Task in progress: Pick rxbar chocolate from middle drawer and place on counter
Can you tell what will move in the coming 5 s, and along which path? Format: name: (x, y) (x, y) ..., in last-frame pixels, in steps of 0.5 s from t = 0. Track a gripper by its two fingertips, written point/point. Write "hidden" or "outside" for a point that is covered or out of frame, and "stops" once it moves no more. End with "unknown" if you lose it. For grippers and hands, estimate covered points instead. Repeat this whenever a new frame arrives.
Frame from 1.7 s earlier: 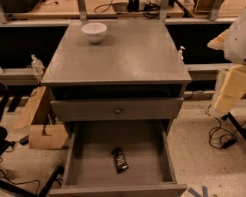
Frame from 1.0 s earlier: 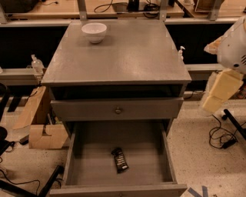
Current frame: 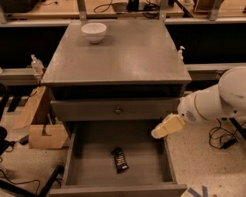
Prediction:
robot gripper with yellow fingers: (154, 135)/(155, 132) (143, 134)/(144, 131) (132, 141)/(133, 137) (120, 150)/(121, 147) (115, 153)/(116, 150) (113, 153)/(115, 150) (113, 154)/(115, 151) (113, 156)/(115, 153) (112, 158)/(114, 155) (110, 162)/(111, 159) (107, 167)/(109, 163)

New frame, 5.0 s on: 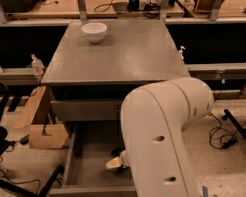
black rxbar chocolate bar: (120, 160) hidden hidden hidden hidden hidden hidden (125, 160) (117, 146) (135, 125) (141, 116)
robot gripper with yellow fingers: (107, 167)/(109, 163) (107, 167)/(110, 163) (110, 166)/(112, 161) (114, 164)/(117, 159) (118, 162)/(120, 160) (118, 162)/(120, 160) (120, 163)/(122, 161) (118, 159)/(120, 156) (108, 144)/(111, 141) (125, 122)/(127, 119) (132, 113)/(134, 110)

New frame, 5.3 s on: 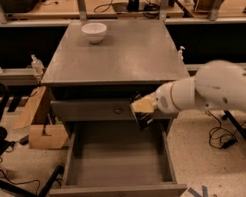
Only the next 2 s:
black rxbar chocolate bar: (141, 112) (140, 75) (136, 46) (134, 32) (135, 28)
robot gripper with yellow fingers: (132, 108)/(134, 105) (131, 72)/(133, 69) (128, 42)/(129, 40) (125, 28)/(127, 26) (126, 24)/(127, 22)

